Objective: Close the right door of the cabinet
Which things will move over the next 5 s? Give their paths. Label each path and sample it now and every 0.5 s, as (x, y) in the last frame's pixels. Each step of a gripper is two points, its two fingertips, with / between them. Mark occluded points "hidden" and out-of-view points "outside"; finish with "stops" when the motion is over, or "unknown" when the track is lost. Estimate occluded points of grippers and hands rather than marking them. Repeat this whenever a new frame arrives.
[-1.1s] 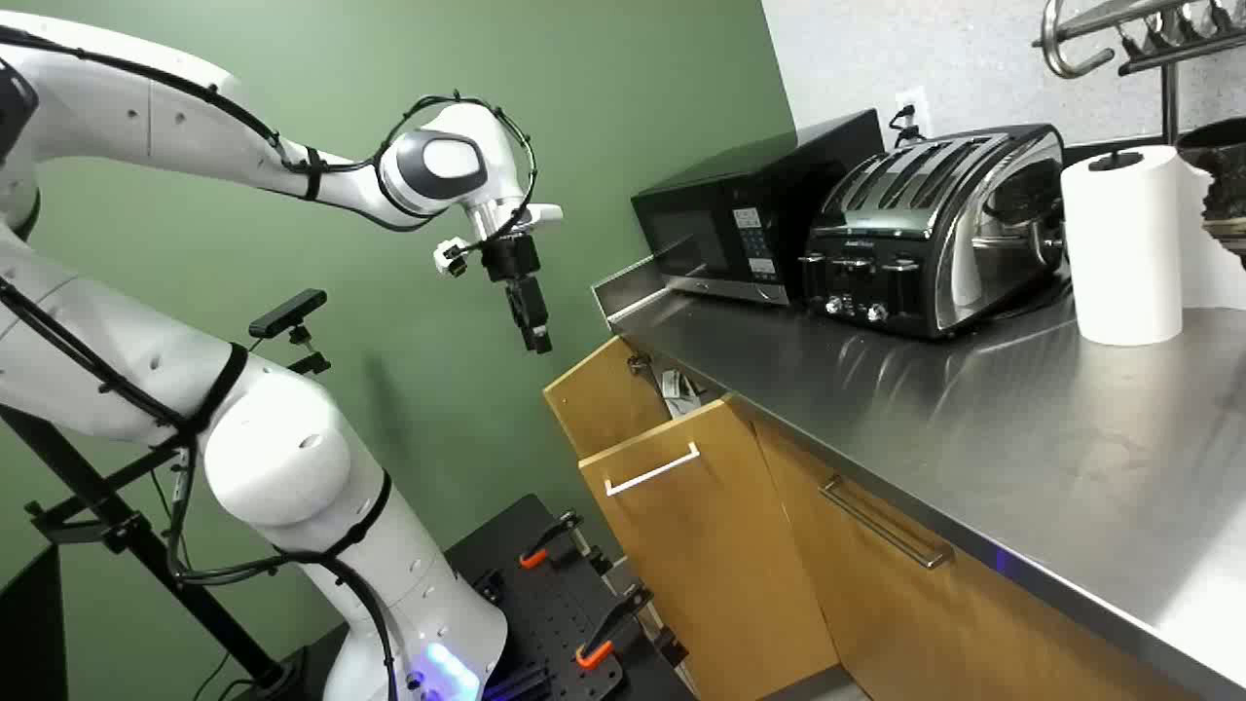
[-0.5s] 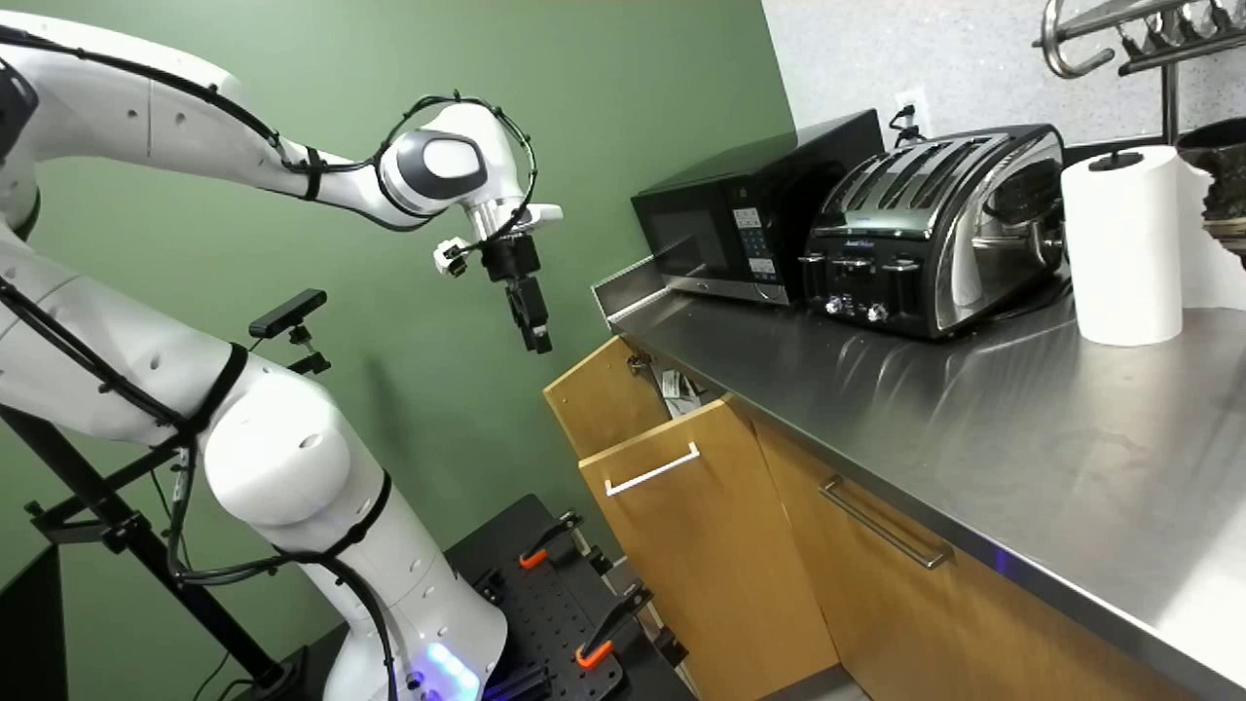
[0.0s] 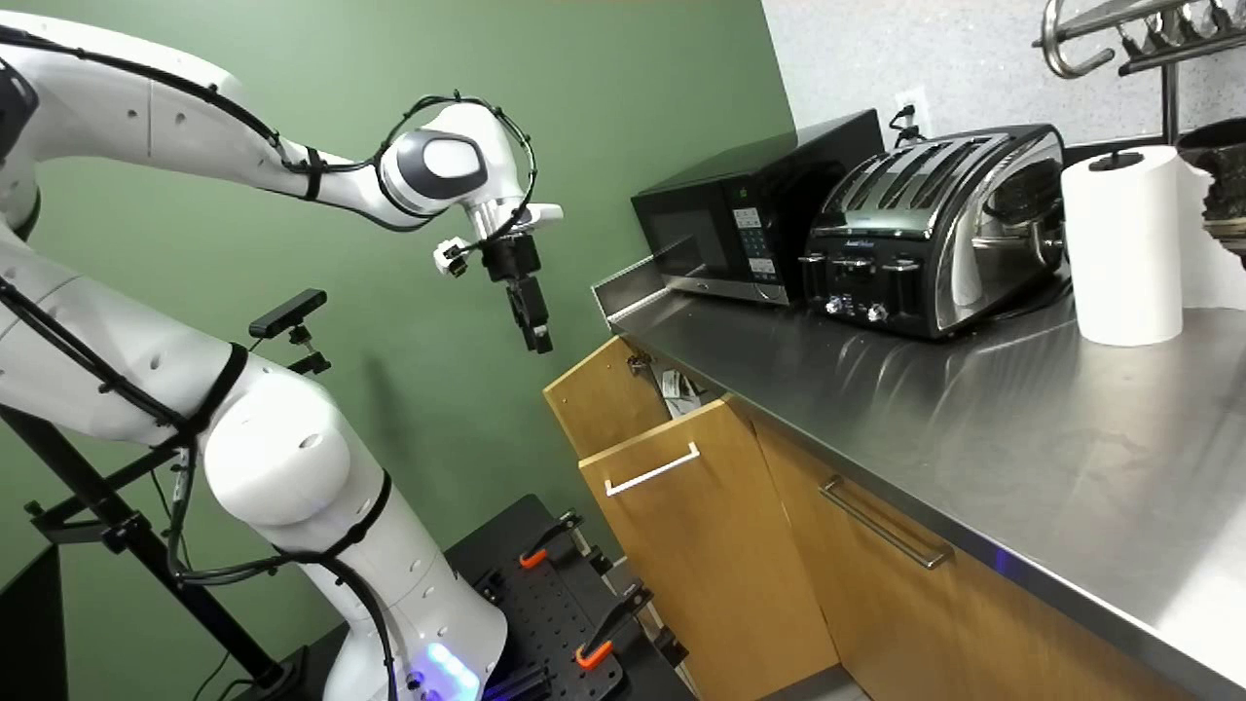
gripper: (547, 350)/(537, 348) (572, 392)/(577, 374) (607, 407)/(621, 375) (615, 414)/(634, 378) (628, 457)/(660, 411) (621, 455)/(654, 410) (623, 454)/(653, 416) (629, 459)/(641, 449) (635, 463)/(635, 463) (641, 453)/(642, 453) (642, 449)/(643, 449)

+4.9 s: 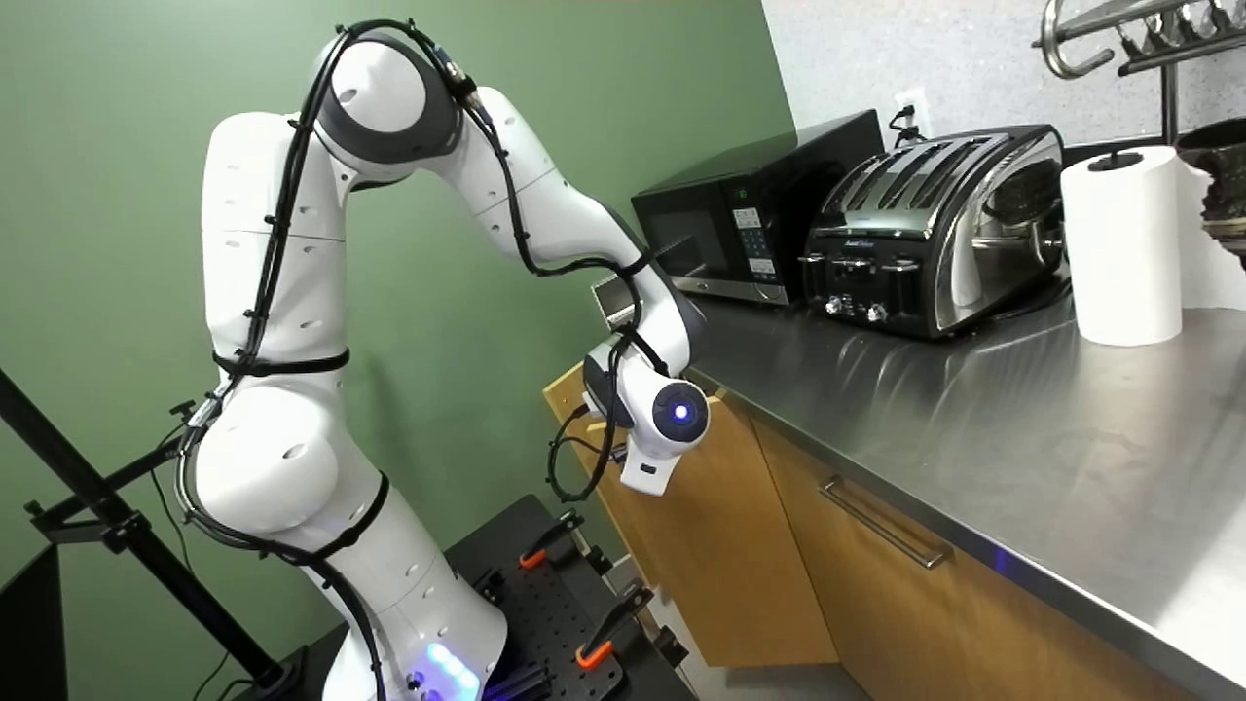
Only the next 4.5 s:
wooden cabinet door with metal handle: (718, 541) (718, 541) (728, 528) (737, 519) (742, 515) (749, 509) stops
gripper: (641, 449)/(641, 448) (644, 446)/(644, 446) (644, 421)/(645, 421) (651, 401)/(652, 401) (658, 398)/(658, 398) (698, 393)/(699, 393) (655, 394)/(655, 394) (617, 383)/(618, 382) (597, 359)/(597, 359) (581, 355)/(584, 354)

